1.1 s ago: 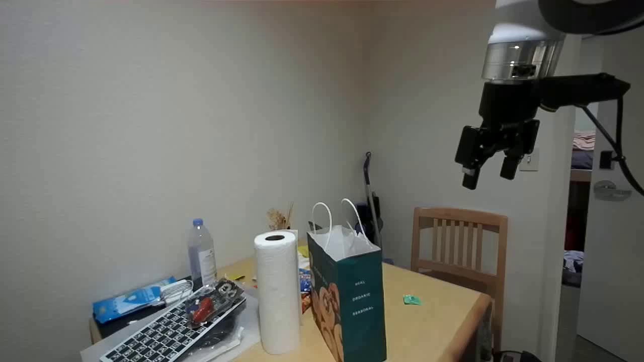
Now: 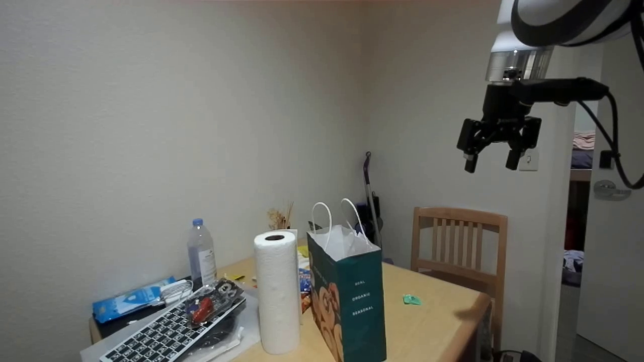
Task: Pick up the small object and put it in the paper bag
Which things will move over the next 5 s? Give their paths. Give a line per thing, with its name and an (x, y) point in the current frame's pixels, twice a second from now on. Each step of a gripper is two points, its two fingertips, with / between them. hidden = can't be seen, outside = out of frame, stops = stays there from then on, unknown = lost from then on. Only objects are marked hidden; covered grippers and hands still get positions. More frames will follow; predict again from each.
small green packet: (412, 300) (412, 300) (412, 300) (404, 300) (299, 303) (269, 304) (327, 302) (385, 300) (412, 300) stops
gripper: (510, 169)/(471, 172) (507, 167)/(469, 170) (496, 182)/(466, 188) (490, 186)/(460, 193) (492, 217)/(464, 227) (503, 249)/(482, 264) (497, 251)/(482, 269) (479, 271)/(471, 292) (474, 267)/(470, 288) (446, 264)/(447, 287) (435, 267)/(440, 288)

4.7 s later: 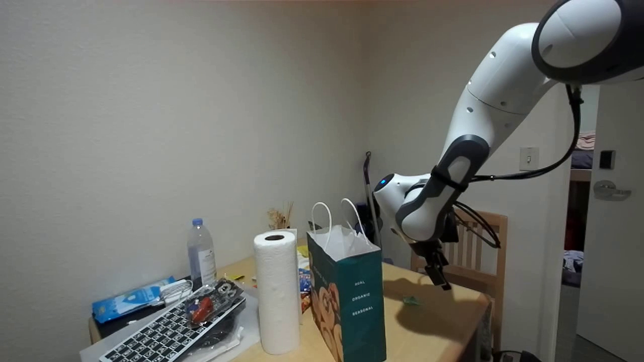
small green packet: (412, 300) (412, 300) (412, 300) (412, 300) (410, 296) (401, 279) (384, 244) (368, 218) (356, 208) (344, 198) (343, 198)
gripper: (446, 264)/(447, 287) (422, 271)/(430, 290) (419, 275)/(428, 294) (411, 293)/(422, 307) (409, 295)/(414, 300) (405, 286)/(406, 287) (382, 246)/(382, 248) (362, 213)/(362, 215) (355, 196)/(355, 198) (346, 195)/(346, 198) (343, 192)/(343, 196)

